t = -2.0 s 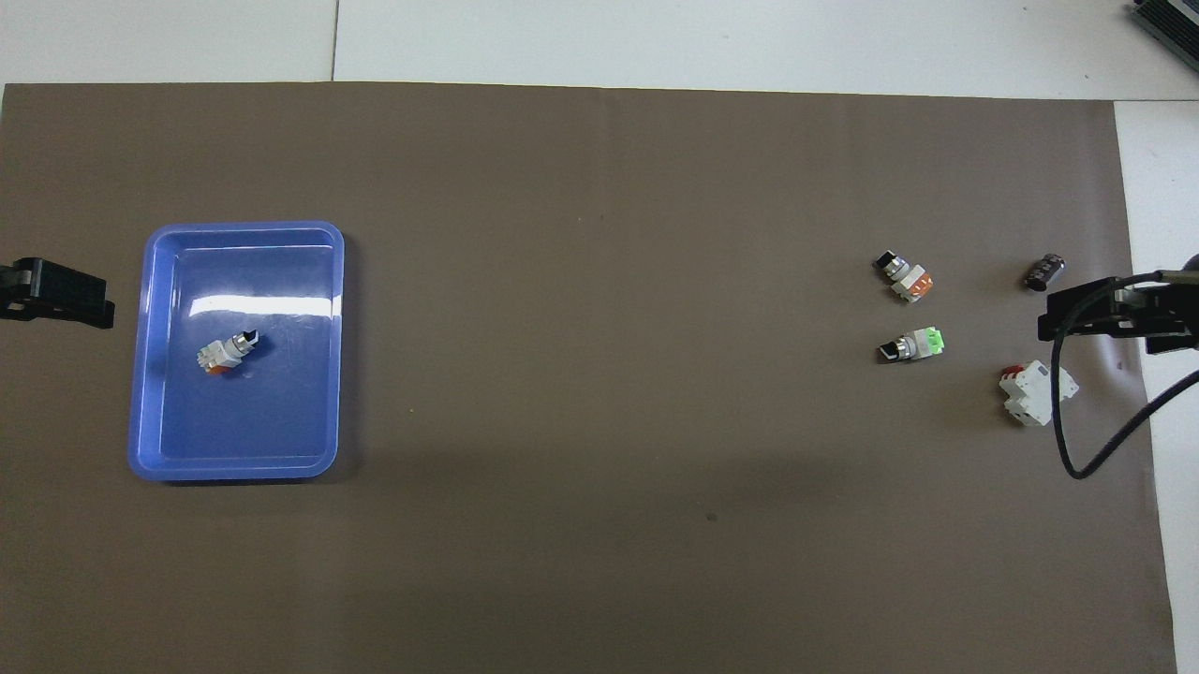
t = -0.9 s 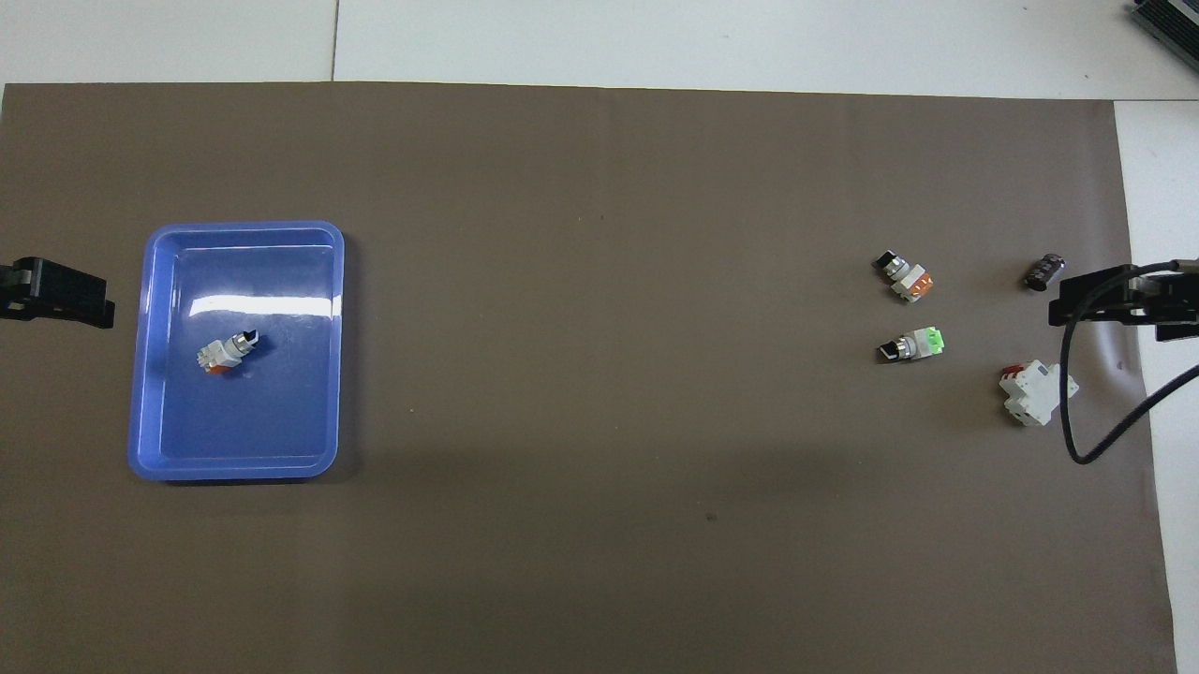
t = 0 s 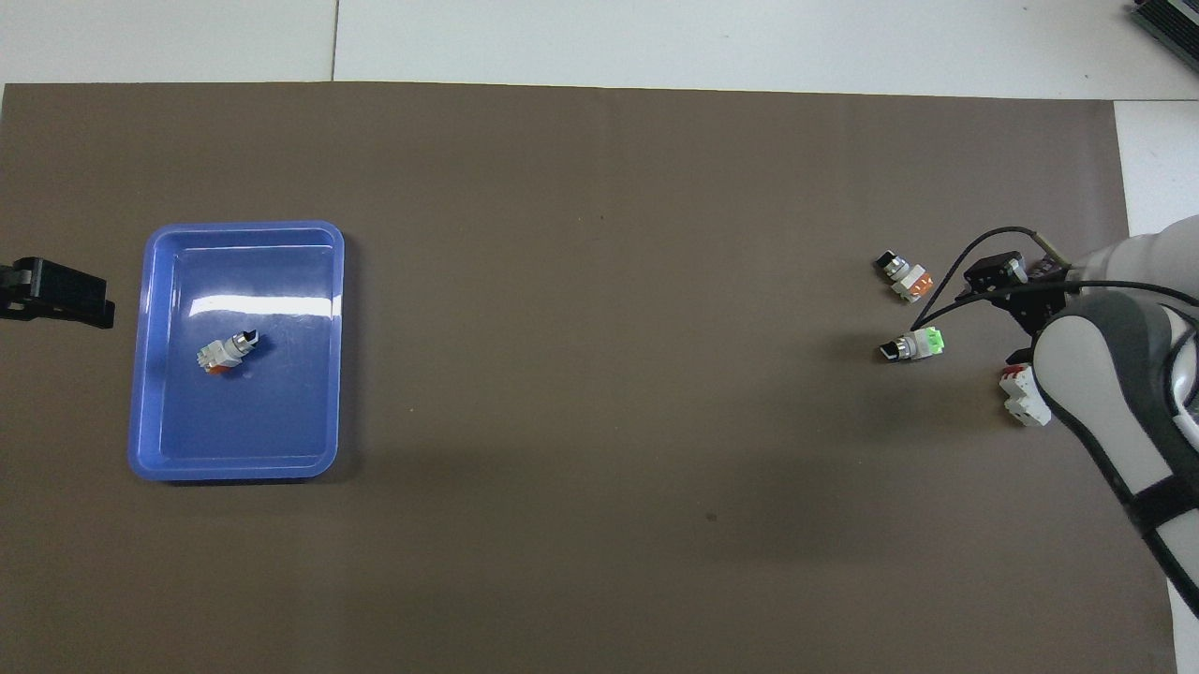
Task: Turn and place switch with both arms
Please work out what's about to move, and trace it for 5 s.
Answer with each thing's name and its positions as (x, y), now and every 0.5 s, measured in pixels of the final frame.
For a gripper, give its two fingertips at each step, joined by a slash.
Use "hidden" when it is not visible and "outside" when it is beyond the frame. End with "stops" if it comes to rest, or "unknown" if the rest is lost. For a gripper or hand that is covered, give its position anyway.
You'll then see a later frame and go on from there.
white rotary switch with green and orange block: (912, 344) (912, 344) (912, 344) (912, 344) (912, 344) (913, 345) (909, 346) (855, 334) (728, 328) (623, 325) (498, 333)
robot's right gripper: (1009, 354)/(961, 297) (955, 362)/(922, 305) (940, 371)/(908, 315) (931, 370)/(900, 315) (929, 368)/(900, 317) (922, 363)/(901, 325) (911, 363)/(895, 338) (856, 345)/(842, 314) (684, 359)/(674, 317) (552, 346)/(548, 298) (435, 361)/(434, 313)

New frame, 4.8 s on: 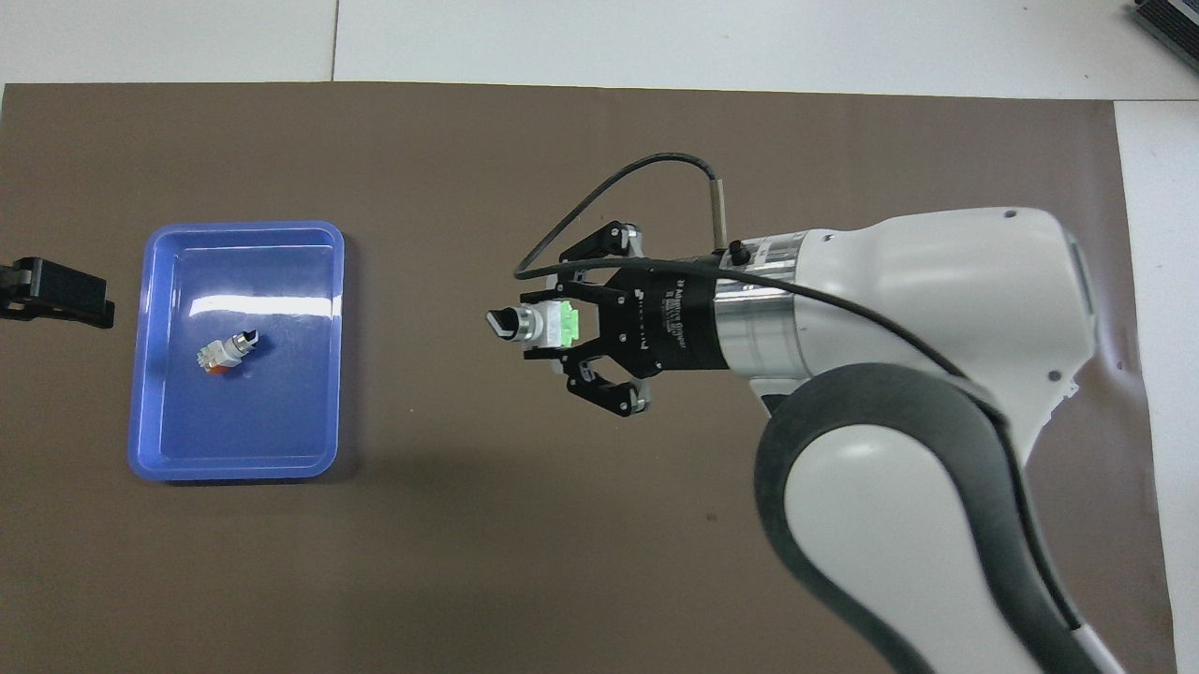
white rotary switch with green and orange block: (536, 324) (428, 349) (419, 334) (409, 347) (401, 358) (402, 357) (403, 356) (405, 355) stops
robot's left gripper: (99, 314)/outside (125, 316)/(11, 316) (237, 297)/(152, 337) (299, 265)/(248, 326) (377, 309)/(344, 349) (374, 326)/(353, 350) (364, 324)/(347, 345) (360, 332)/(351, 343) (360, 336)/(354, 343) stops
robot's right gripper: (455, 358)/(453, 310) (417, 365)/(416, 319) (408, 352)/(415, 304) (403, 358)/(409, 310) (390, 377)/(394, 330) (391, 377)/(394, 329) (391, 377)/(394, 330) (393, 373)/(397, 326) stops

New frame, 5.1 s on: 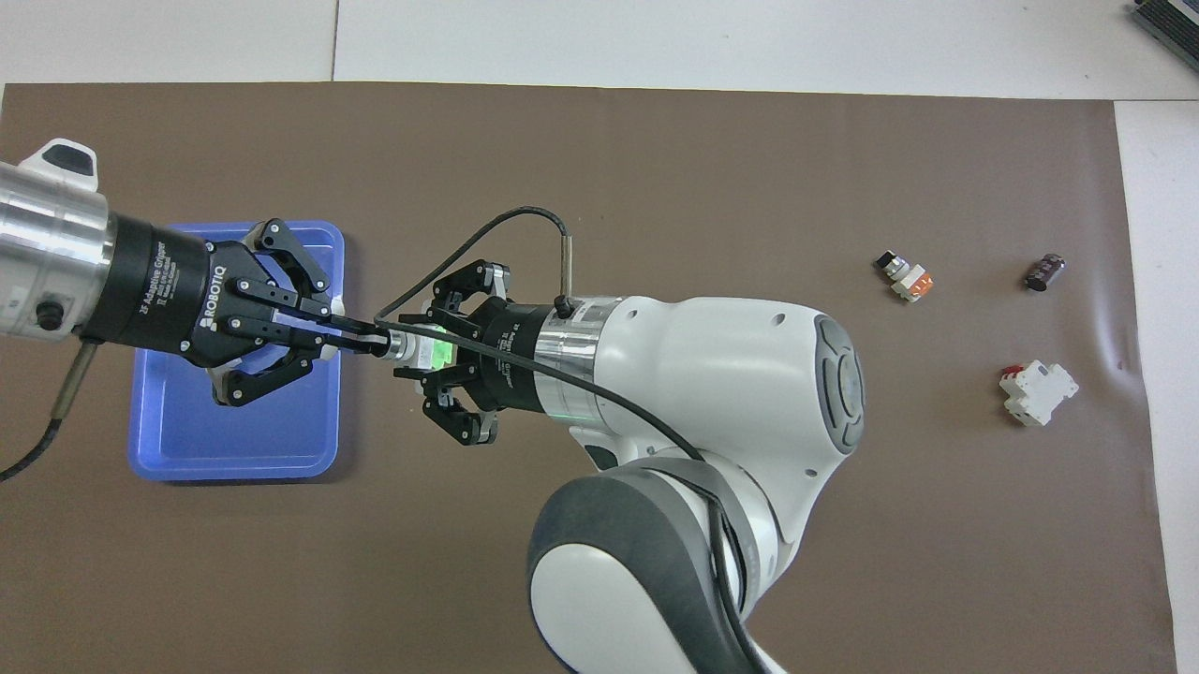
white rotary switch with green and orange block: (412, 348) (414, 343) (410, 337) (406, 334) (394, 324) (350, 307) (247, 321) (185, 329) (144, 347) (157, 379) (162, 395)
robot's left gripper: (364, 333)/(362, 344) (363, 328)/(364, 338) (358, 324)/(361, 332) (356, 324)/(359, 332) (342, 307)/(346, 315) (318, 298)/(322, 306) (199, 312)/(202, 321) (121, 324)/(122, 332) (113, 352)/(109, 359) (140, 374)/(132, 383) (118, 302)/(65, 345)
robot's right gripper: (400, 366)/(404, 319) (401, 359)/(405, 313) (398, 353)/(403, 307) (397, 353)/(402, 308) (397, 367)/(401, 303) (412, 419)/(406, 312) (544, 405)/(499, 314) (778, 292)/(699, 245) (948, 278)/(856, 249) (1145, 321)/(1046, 308) (1149, 328)/(1045, 317)

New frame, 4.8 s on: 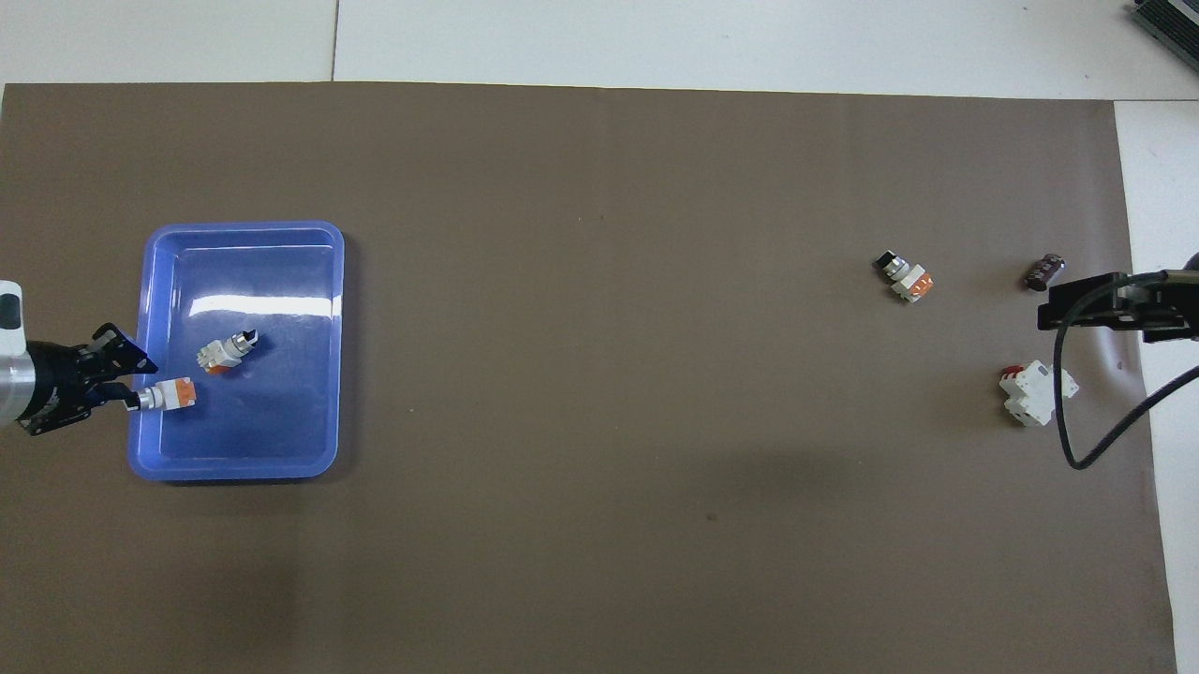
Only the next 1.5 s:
robot's left gripper: (139, 348)/(105, 381) (125, 266)/(56, 303) (196, 287)/(110, 298) (181, 276)/(88, 274)

